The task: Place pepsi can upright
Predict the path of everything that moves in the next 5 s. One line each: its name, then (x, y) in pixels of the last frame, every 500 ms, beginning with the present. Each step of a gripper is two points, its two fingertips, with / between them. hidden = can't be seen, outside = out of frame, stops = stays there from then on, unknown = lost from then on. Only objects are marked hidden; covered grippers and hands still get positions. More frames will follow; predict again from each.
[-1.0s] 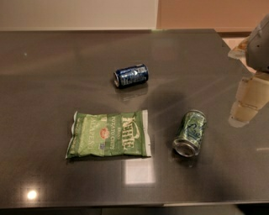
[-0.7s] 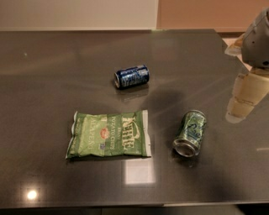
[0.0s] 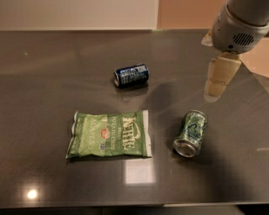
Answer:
blue Pepsi can: (131, 76) (132, 76) (132, 76) (132, 77) (132, 77) (132, 77) (131, 76) (131, 76) (131, 74) (133, 68) (135, 65)
robot gripper: (210, 100)/(203, 43) (189, 84)/(184, 37) (168, 75)/(163, 34) (155, 80)/(149, 41) (142, 85)/(135, 48) (133, 89)/(125, 54) (132, 93)/(123, 60) (128, 89)/(123, 64) (126, 84)/(123, 67) (126, 77)/(125, 60) (127, 72)/(128, 55)

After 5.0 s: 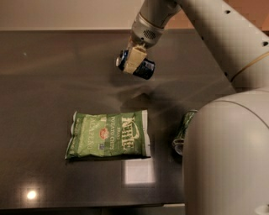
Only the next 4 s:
blue Pepsi can: (135, 65) (137, 64) (137, 65) (136, 67) (135, 71) (136, 74) (136, 76) (139, 76) (142, 77)
robot gripper: (127, 72)/(128, 55) (128, 69)/(130, 53) (127, 68)/(130, 52) (127, 69)/(130, 53) (126, 71)/(130, 56) (128, 73)/(131, 59) (129, 75)/(133, 61) (133, 79)/(136, 60) (140, 89)/(140, 55)

